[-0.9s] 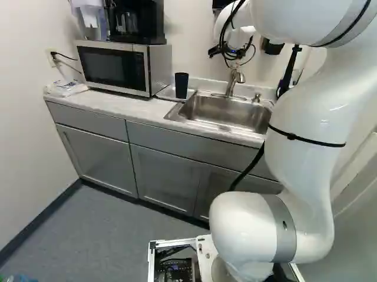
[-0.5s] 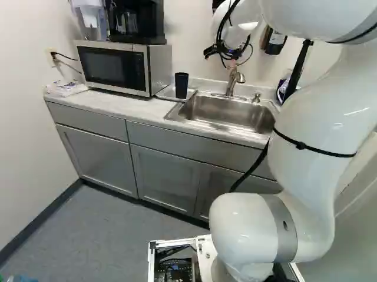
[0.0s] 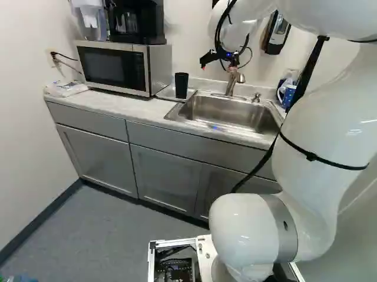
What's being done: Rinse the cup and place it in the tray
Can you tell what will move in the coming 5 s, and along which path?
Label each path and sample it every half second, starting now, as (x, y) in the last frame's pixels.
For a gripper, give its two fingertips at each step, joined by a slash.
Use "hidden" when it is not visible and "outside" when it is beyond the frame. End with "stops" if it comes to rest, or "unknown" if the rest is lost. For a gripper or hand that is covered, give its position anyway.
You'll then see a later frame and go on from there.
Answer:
black gripper with orange fingertips: (203, 70)/(231, 73) (205, 81)/(233, 82) (213, 87)/(242, 89) (219, 89)/(247, 91) (222, 90)/(252, 92) stops

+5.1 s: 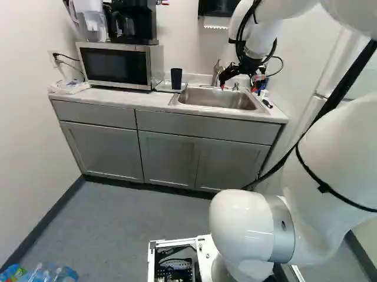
black gripper with orange fingertips: (222, 90)/(252, 92) (222, 90)/(252, 92) (222, 90)/(252, 92) (222, 90)/(251, 92) (221, 91)/(250, 93) (218, 94)/(247, 96) (214, 99)/(242, 102) (209, 105)/(237, 108) (205, 111)/(232, 115) (201, 117)/(228, 121) (197, 123)/(223, 127)

